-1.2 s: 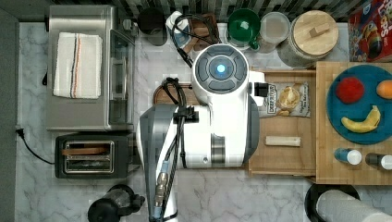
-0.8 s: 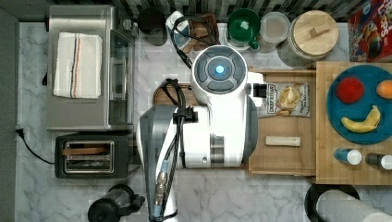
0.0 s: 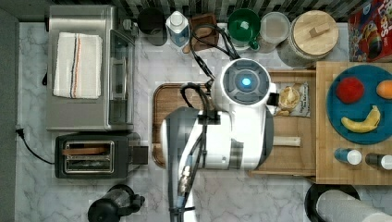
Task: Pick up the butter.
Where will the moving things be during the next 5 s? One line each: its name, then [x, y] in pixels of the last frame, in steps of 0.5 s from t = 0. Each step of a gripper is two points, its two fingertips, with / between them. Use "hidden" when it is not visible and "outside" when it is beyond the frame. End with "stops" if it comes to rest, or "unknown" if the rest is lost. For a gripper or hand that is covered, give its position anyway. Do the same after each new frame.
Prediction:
gripper: [227, 106]/[223, 101] [259, 112]/[256, 107] [288, 136]/[284, 128] [295, 145]/[290, 120] [293, 148]/[291, 121] [295, 149]/[294, 123] [292, 148]/[293, 123] [289, 150]/[290, 138] [292, 144]/[292, 139] [287, 148]/[286, 144] [286, 152]/[284, 147]

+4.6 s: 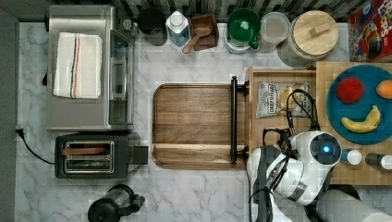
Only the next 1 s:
gripper: [286, 150]/[285, 146] [287, 150]/[285, 145] [291, 132]/[290, 127]

